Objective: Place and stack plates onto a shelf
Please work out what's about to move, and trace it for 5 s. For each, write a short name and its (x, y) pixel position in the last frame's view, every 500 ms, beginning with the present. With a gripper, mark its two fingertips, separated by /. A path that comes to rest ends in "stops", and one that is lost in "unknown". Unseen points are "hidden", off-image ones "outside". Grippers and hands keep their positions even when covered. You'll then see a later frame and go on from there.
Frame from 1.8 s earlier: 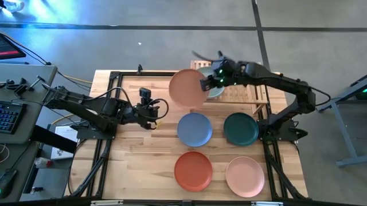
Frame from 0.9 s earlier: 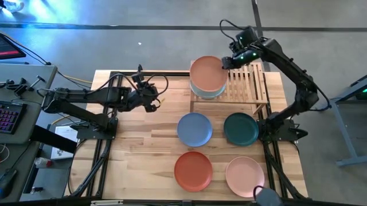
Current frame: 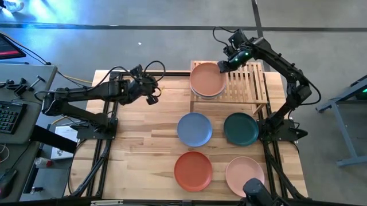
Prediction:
robot's left gripper: (153, 77)/(155, 81) (153, 76)/(156, 81) (154, 76)/(156, 80) (154, 76)/(156, 80) (156, 80)/(159, 84) (156, 86)/(158, 90) (152, 95)/(154, 99) (148, 106)/(150, 110) (145, 114)/(147, 117) stops
robot's right gripper: (221, 72)/(221, 72) (221, 72)/(221, 72) (218, 74)/(220, 73) (219, 68)/(221, 68) (218, 82)/(220, 81) (214, 102)/(216, 100) (214, 120)/(217, 118) (221, 140)/(225, 138) (227, 145)/(230, 143) stops

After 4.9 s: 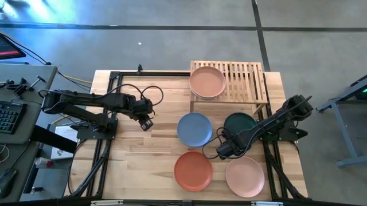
dark green plate: (241, 129) (241, 129) (241, 129) (241, 129) (242, 129) (240, 134) (238, 135) (236, 132) (235, 127) (234, 110) (237, 90)
robot's right gripper: (228, 145)/(231, 144) (229, 145)/(232, 143) (228, 141)/(231, 140) (229, 142)/(232, 140) (231, 142)/(231, 142) (230, 142)/(230, 142) (227, 140)/(227, 140) (223, 141)/(223, 141) (225, 133)/(225, 133) (221, 119)/(221, 119) (230, 98)/(230, 98)

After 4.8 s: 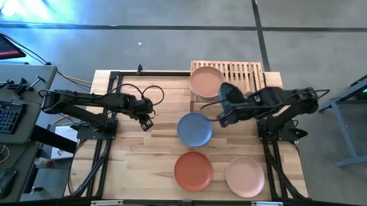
dark green plate: (233, 100) (243, 74) (245, 74) (245, 79) stops
robot's left gripper: (147, 116)/(149, 119) (147, 116)/(149, 119) (146, 111)/(148, 113) (148, 105)/(151, 107) (154, 98)/(157, 100) (154, 98)/(157, 100) (154, 98)/(157, 100) (154, 98)/(157, 100) (156, 103)/(159, 105) (158, 115)/(161, 117) (165, 114)/(168, 115)
robot's right gripper: (225, 108)/(225, 108) (235, 85)/(235, 85) (240, 83)/(240, 83) (241, 89)/(241, 89) (238, 92)/(238, 92) (237, 94)/(237, 94) (237, 94)/(237, 94) (236, 88)/(236, 88) (234, 84)/(234, 84) (230, 93)/(230, 93) (229, 107)/(229, 107)

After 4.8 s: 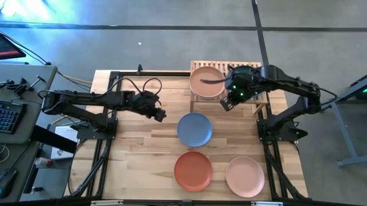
blue plate: (194, 129) (194, 129) (194, 129) (194, 129) (194, 129) (193, 133) (193, 133) (191, 132) (186, 132) stops
robot's left gripper: (163, 115)/(165, 116) (171, 117)/(173, 118) (176, 121)/(178, 122) (177, 123)/(180, 124) (178, 125)/(181, 126) (180, 126)/(180, 126) (180, 126)/(180, 126) (178, 123)/(178, 123) (174, 120)/(174, 120) (169, 120)/(169, 120) (170, 119)/(170, 119)
robot's right gripper: (229, 101)/(229, 101) (229, 112)/(229, 112) (229, 111)/(229, 111) (229, 111)/(229, 111) (229, 111)/(229, 111) (229, 111)/(229, 111) (228, 111)/(228, 111) (226, 111)/(226, 111) (218, 117)/(219, 114) (205, 123)/(210, 119) (200, 124)/(204, 120)

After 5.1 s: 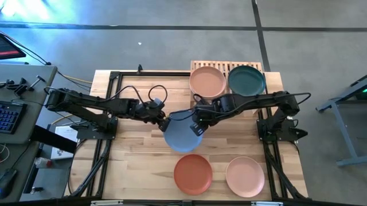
blue plate: (183, 131) (184, 131) (185, 132) (191, 137) (203, 126) (217, 106) (231, 86) (243, 74) (248, 74) (249, 76) (247, 78)
robot's left gripper: (170, 120)/(170, 120) (171, 120)/(171, 120) (171, 120)/(171, 121) (173, 121)/(174, 122) (174, 118)/(175, 120) (174, 113)/(175, 115) (173, 104)/(174, 105) (171, 95)/(172, 97) (170, 91)/(171, 93) stops
robot's right gripper: (200, 124)/(204, 121) (201, 123)/(201, 123) (201, 123)/(201, 123) (203, 124)/(203, 124) (216, 126)/(216, 126) (228, 104)/(228, 104) (250, 75)/(250, 75) (260, 68)/(260, 68) (269, 76)/(269, 76) (263, 84)/(263, 84) (262, 86)/(262, 86)

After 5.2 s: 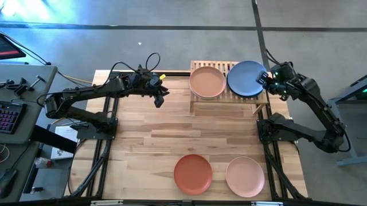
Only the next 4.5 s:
robot's left gripper: (168, 90)/(169, 93) (168, 90)/(169, 93) (167, 91)/(169, 93) (163, 95)/(165, 98) (163, 96)/(164, 99) (163, 96)/(164, 98) (162, 96)/(164, 98) (160, 103)/(161, 105) (161, 111)/(163, 112) (162, 114)/(163, 115)
robot's right gripper: (263, 85)/(263, 85) (261, 83)/(265, 85) (259, 85)/(262, 87) (245, 88)/(247, 90) (222, 91)/(223, 93) (212, 122)/(214, 121) (224, 142)/(226, 140) (231, 158)/(232, 154) (231, 166)/(231, 161) (231, 166)/(230, 161)

